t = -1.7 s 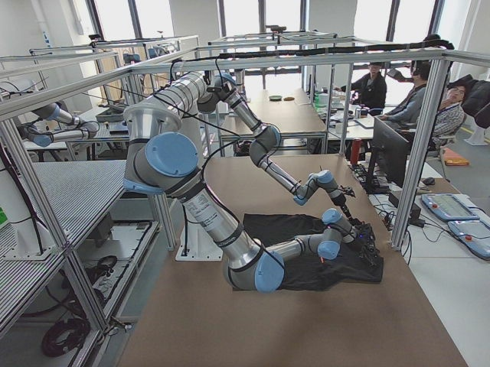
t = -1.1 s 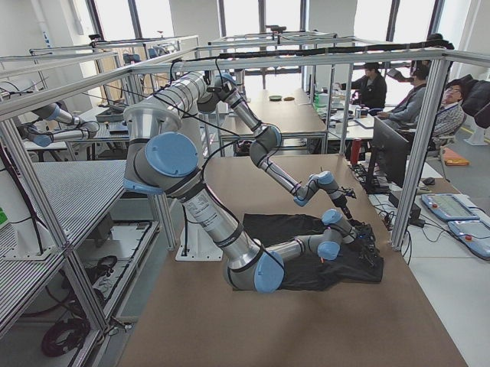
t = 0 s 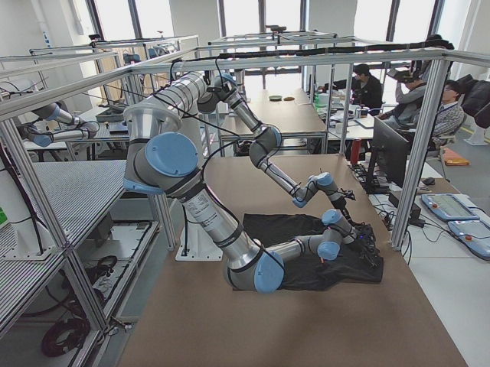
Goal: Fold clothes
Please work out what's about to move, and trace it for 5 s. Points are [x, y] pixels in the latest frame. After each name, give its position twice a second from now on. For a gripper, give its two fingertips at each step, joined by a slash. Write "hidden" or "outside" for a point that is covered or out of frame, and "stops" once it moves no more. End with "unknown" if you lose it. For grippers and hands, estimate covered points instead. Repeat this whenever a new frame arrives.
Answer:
left gripper: [374, 267]/[377, 265] [372, 267]/[377, 264] [370, 266]/[375, 263] [366, 265]/[371, 262] [357, 264]/[362, 260] [329, 263]/[334, 259] [301, 262]/[307, 258] [276, 268]/[281, 264] [263, 274]/[267, 270] [254, 277]/[259, 273] [248, 280]/[253, 275]
right gripper: [354, 227]/[357, 226] [354, 219]/[357, 217] [354, 212]/[357, 210] [352, 208]/[355, 206] [345, 204]/[349, 203] [322, 202]/[326, 202] [299, 200]/[303, 200] [284, 200]/[289, 200] [279, 200]/[285, 200] stops

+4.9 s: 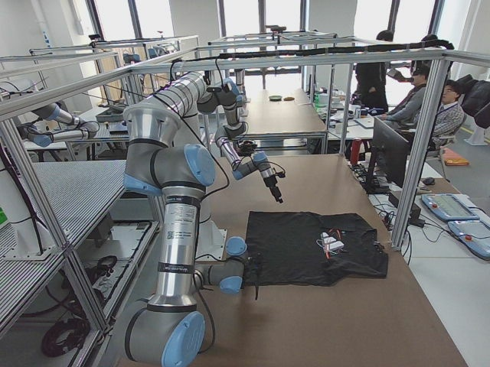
right gripper: [277, 202]/[283, 203] [277, 202]/[283, 203] [277, 202]/[282, 203] [275, 203]/[280, 204] [273, 205]/[277, 206] [265, 208]/[269, 208] [256, 211]/[260, 211] [254, 211]/[257, 211] [252, 210]/[254, 210] [251, 208]/[253, 208] [247, 201]/[250, 201]

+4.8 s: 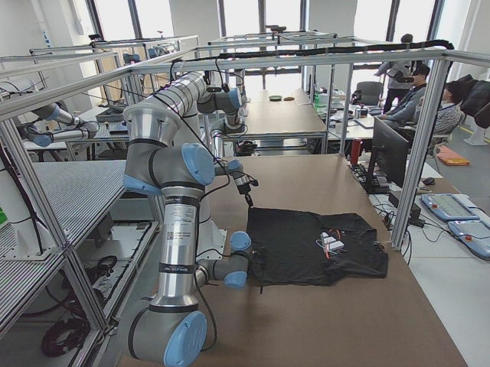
black T-shirt: [309, 247] [299, 244] [292, 242] [288, 242] [283, 242] [281, 242] [285, 243] [289, 244] [293, 245] stops
left gripper: [247, 279]/[248, 278] [241, 265]/[243, 264] [239, 256]/[240, 255] [246, 257]/[247, 256] [253, 258]/[254, 257] [262, 261]/[263, 259] [278, 266]/[279, 264] [294, 271]/[295, 270] [307, 277]/[309, 275] [310, 282]/[312, 281] [313, 287]/[315, 286]
right gripper: [250, 207]/[253, 207] [244, 195]/[247, 195] [241, 187]/[243, 187] [242, 182]/[244, 182] [243, 177]/[246, 177] [249, 175]/[251, 175] [266, 183]/[269, 183] [284, 191]/[286, 190] [300, 197]/[302, 197] [303, 198]/[305, 198] [306, 200]/[308, 199]

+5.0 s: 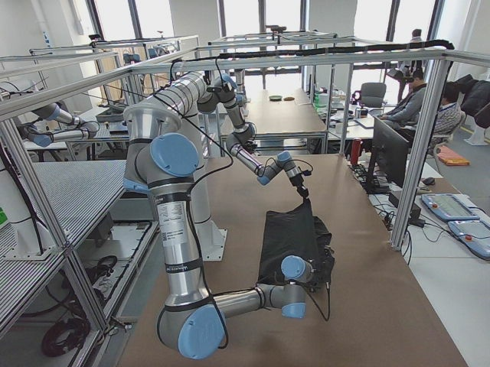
left gripper: [313, 287]/[315, 286] [317, 285]/[319, 283] [322, 283]/[323, 281] [325, 281]/[327, 279] [325, 280]/[328, 277] [326, 279]/[330, 276] [322, 279]/[327, 275] [308, 279]/[313, 276] [294, 282]/[298, 278] [282, 286]/[286, 282] [278, 286]/[282, 283]
right gripper: [305, 200]/[308, 199] [309, 201]/[311, 200] [311, 202]/[313, 201] [313, 203]/[315, 202] [314, 204]/[317, 203] [315, 204]/[318, 203] [316, 204]/[320, 202] [316, 199]/[322, 198] stops

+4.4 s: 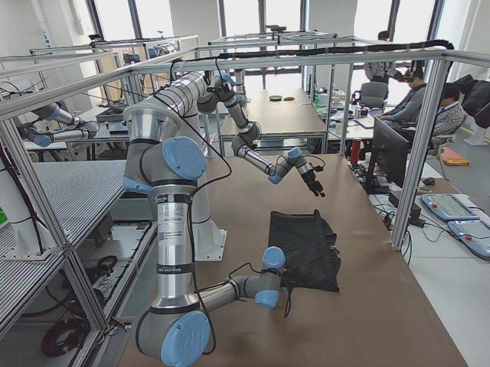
black T-shirt: [303, 251] [303, 251] [303, 251] [302, 251] [292, 251] [282, 252] [273, 252] stops
left gripper: [283, 286]/[287, 282] [279, 286]/[283, 283] [276, 285]/[279, 283] [271, 284]/[273, 283] [257, 277]/[259, 275] [243, 269]/[246, 268] [231, 262]/[234, 261] [245, 260]/[250, 258] [251, 262]/[256, 259] [256, 264]/[261, 261] [256, 265]/[260, 262]
right gripper: [317, 196]/[324, 196] [317, 196]/[324, 196] [317, 196]/[324, 196] [317, 196]/[324, 196] [316, 196]/[324, 195] [316, 195]/[323, 195] [315, 195]/[322, 194] [298, 195]/[304, 194] [287, 203]/[293, 202] [278, 211]/[282, 210] [278, 211]/[280, 210]

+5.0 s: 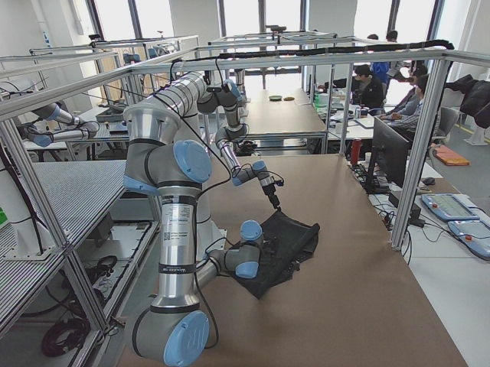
black T-shirt: [273, 252] [273, 252] [273, 252] [275, 251] [280, 248] [284, 245] [291, 247] [299, 248] [303, 249] stops
left gripper: [256, 265]/[260, 262] [257, 265]/[260, 263] [257, 265]/[260, 263] [257, 265]/[260, 263] [257, 265]/[260, 263] [257, 265]/[260, 263] [257, 265]/[260, 263] [257, 265]/[260, 263] [260, 262]/[263, 260] [268, 256]/[273, 253] [276, 253]/[282, 250]
right gripper: [278, 211]/[280, 210] [277, 210]/[279, 209] [276, 209]/[278, 209] [280, 208]/[282, 208] [293, 207]/[295, 207] [306, 206]/[309, 206] [319, 212]/[322, 211] [333, 218]/[335, 216] [343, 220]/[345, 218] [347, 216]/[351, 214] [348, 213]/[351, 210]

